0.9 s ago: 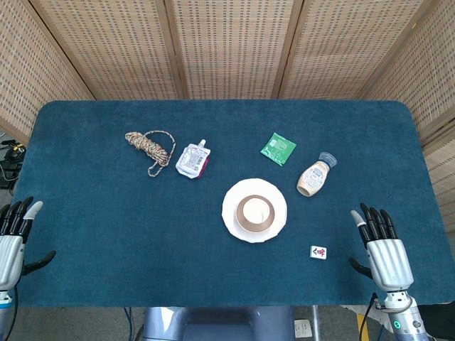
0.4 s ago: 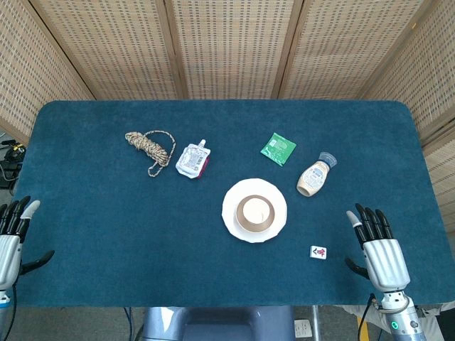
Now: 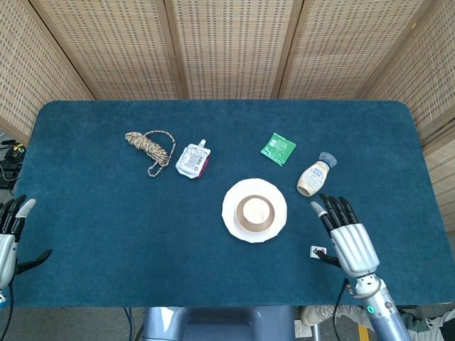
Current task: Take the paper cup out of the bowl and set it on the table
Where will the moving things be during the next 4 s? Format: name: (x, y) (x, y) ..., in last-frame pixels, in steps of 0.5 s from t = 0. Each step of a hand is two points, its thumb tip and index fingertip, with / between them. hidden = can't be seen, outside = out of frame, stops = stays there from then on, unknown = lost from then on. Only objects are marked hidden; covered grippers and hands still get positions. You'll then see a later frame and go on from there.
white paper cup: (256, 211) (256, 211) (256, 211) (256, 211) (255, 213) (257, 202) (298, 203) (318, 211) (321, 215)
right robot hand: (316, 251)/(311, 202) (284, 241)/(272, 197) (272, 230)/(261, 191) (265, 226)/(254, 191) (260, 226)/(251, 196) (261, 214)/(254, 185) (303, 216)/(298, 186) (322, 223)/(318, 194) (324, 227)/(321, 187)

